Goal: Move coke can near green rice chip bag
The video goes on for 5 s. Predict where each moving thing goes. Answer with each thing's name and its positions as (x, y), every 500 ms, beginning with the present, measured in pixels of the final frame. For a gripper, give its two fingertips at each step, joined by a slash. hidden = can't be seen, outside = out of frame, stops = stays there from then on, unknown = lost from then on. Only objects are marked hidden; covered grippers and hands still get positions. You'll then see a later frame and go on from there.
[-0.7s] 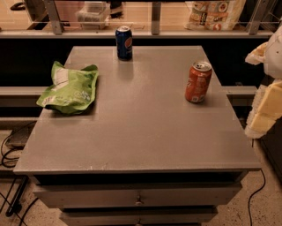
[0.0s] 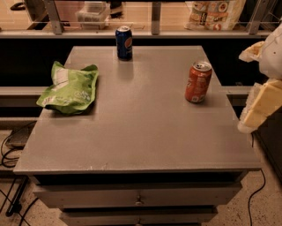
red coke can: (198, 83) (198, 83) (198, 83) (198, 83) (198, 83) (198, 83) (198, 83) (198, 83) (197, 84) (195, 80) (187, 75)
white robot gripper with yellow fingers: (243, 128)/(241, 57) (236, 123)/(236, 55) (229, 117)/(231, 53) (221, 112)/(225, 50) (209, 105)/(217, 47) (198, 100)/(208, 46) (189, 102)/(199, 53) (189, 92)/(195, 62) (189, 89)/(195, 66) (188, 86)/(193, 62) (180, 82)/(184, 57)

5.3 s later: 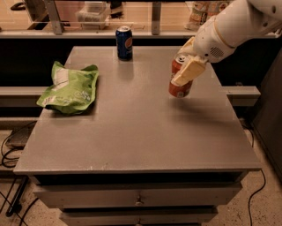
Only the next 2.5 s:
red coke can: (182, 75) (154, 74) (121, 77) (101, 81) (102, 85) (104, 88)
white robot gripper with yellow fingers: (175, 83)/(178, 57) (147, 82)/(148, 55) (116, 86)/(116, 56) (95, 90)/(95, 60) (96, 93)/(95, 65) (97, 96)/(96, 68)

